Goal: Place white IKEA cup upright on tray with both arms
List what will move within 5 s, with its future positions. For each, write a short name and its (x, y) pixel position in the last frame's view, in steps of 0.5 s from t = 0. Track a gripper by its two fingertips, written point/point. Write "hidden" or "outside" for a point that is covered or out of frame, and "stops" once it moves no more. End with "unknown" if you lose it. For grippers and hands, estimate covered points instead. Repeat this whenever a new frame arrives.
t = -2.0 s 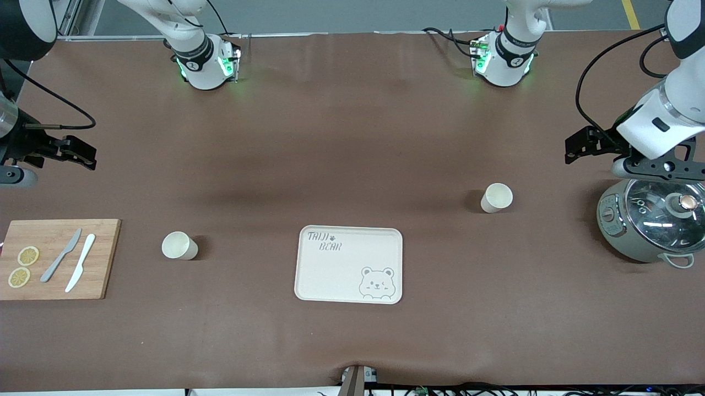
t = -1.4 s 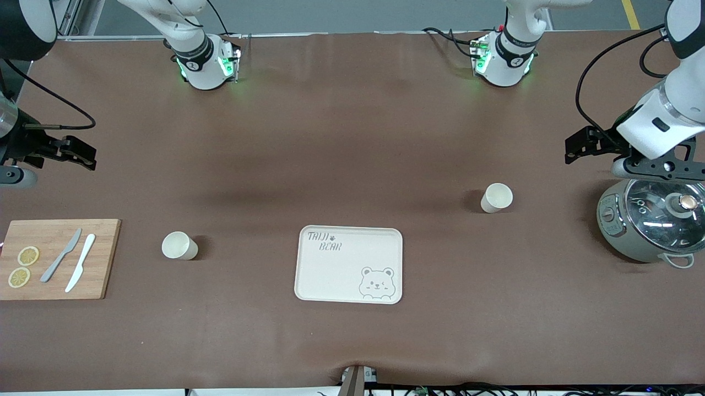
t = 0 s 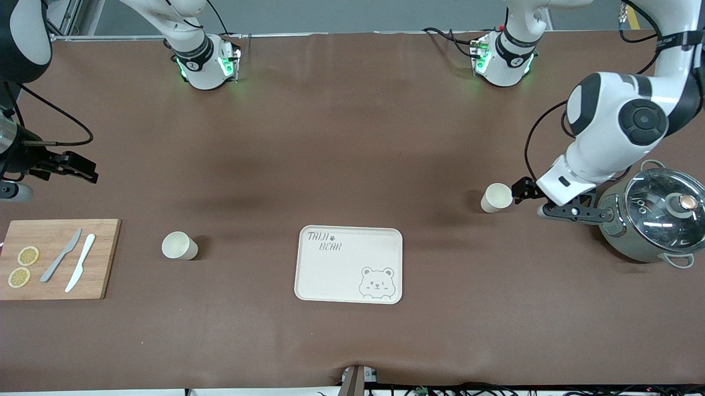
white cup: (497, 198) (497, 198) (497, 198) (497, 198) (497, 198) (497, 198) (497, 198) (497, 198) (499, 198) (498, 204) (478, 211)
robot's left gripper: (517, 201)/(554, 206) (506, 201)/(539, 205) (505, 202)/(537, 205) (503, 202)/(533, 205) (500, 197)/(530, 200) (498, 194)/(528, 197) (495, 196)/(524, 199) (499, 199)/(518, 201) (508, 202)/(509, 202) (510, 209)/(511, 209) (489, 213)/(490, 213)

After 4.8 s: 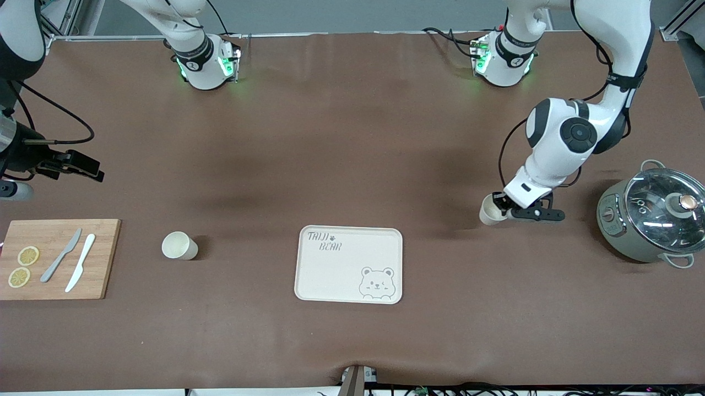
white cup: (495, 209) (458, 212) (429, 220) (402, 227) (383, 234) (369, 238) (360, 238) (365, 236) (368, 235) (370, 237) (373, 238)
robot's left gripper: (504, 213)/(505, 213) (469, 216)/(471, 216) (438, 220)/(439, 220) (413, 230)/(415, 230) (391, 236)/(393, 236) (379, 241)/(380, 241) (368, 240)/(369, 240) (374, 240)/(375, 239) (375, 239)/(377, 239) stops
robot's right gripper: (61, 176)/(101, 178) (61, 176)/(101, 178) (61, 176)/(101, 178) (58, 178)/(100, 180) (58, 177)/(100, 179) (58, 174)/(100, 176) (57, 172)/(99, 175) (56, 173)/(98, 176) (55, 176)/(97, 179) (59, 181)/(100, 184) (83, 211)/(120, 214)

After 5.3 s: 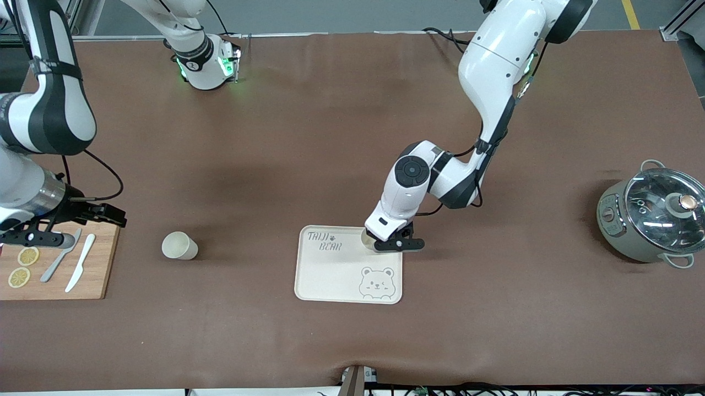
robot's left gripper: (383, 242)/(385, 242) (384, 241)/(385, 241) (382, 243)/(392, 243) (376, 243)/(397, 243) (377, 243)/(398, 243) (379, 241)/(402, 240) (384, 233)/(409, 232) (383, 229)/(416, 228) (406, 233)/(440, 233) (445, 240)/(480, 242) (491, 240)/(528, 245)
robot's right gripper: (88, 222)/(124, 224) (103, 240)/(137, 242) (114, 244)/(146, 246) (127, 246)/(158, 247) (136, 247)/(166, 248) (144, 248)/(173, 248) (149, 247)/(177, 247) (155, 248)/(174, 248) (164, 249)/(166, 249) (164, 249)/(165, 249) (153, 242)/(154, 242)

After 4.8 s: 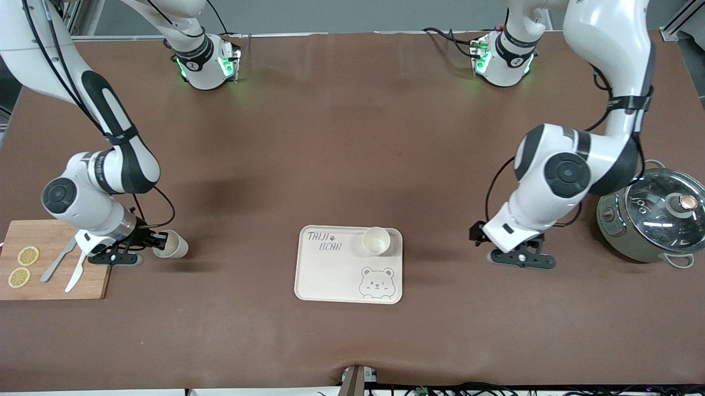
white cup: (170, 244) (196, 240) (223, 236) (261, 247) (289, 252) (305, 257) (312, 259) stops
robot's left gripper: (478, 243)/(514, 247) (514, 224)/(551, 230) (554, 201)/(594, 208) (564, 186)/(606, 192) (576, 174)/(619, 179) (582, 165)/(626, 170) (585, 156)/(629, 160) stops
robot's right gripper: (161, 247)/(162, 247) (151, 233)/(152, 233) (209, 234)/(210, 234) (252, 244)/(253, 245) (284, 250)/(285, 250) (303, 254)/(303, 255) (304, 257)/(305, 258) (305, 257)/(306, 258) (295, 256)/(310, 263) (289, 254)/(315, 266) (282, 241)/(310, 255)

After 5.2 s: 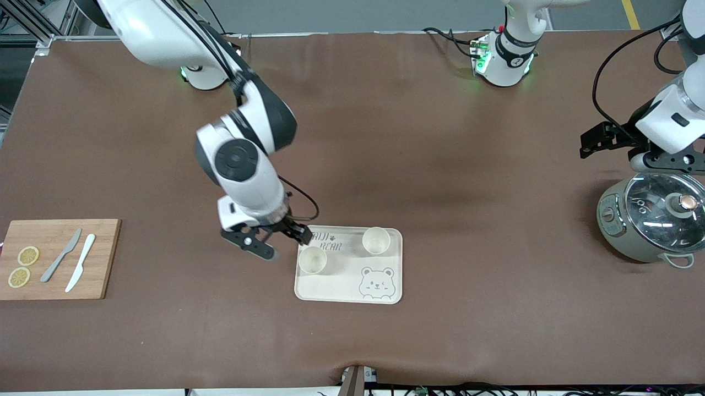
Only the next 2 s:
robot's right gripper: (270, 226)/(301, 240) (146, 185)/(185, 195) (56, 171)/(97, 176) (70, 181)/(109, 185) (71, 180)/(110, 185)

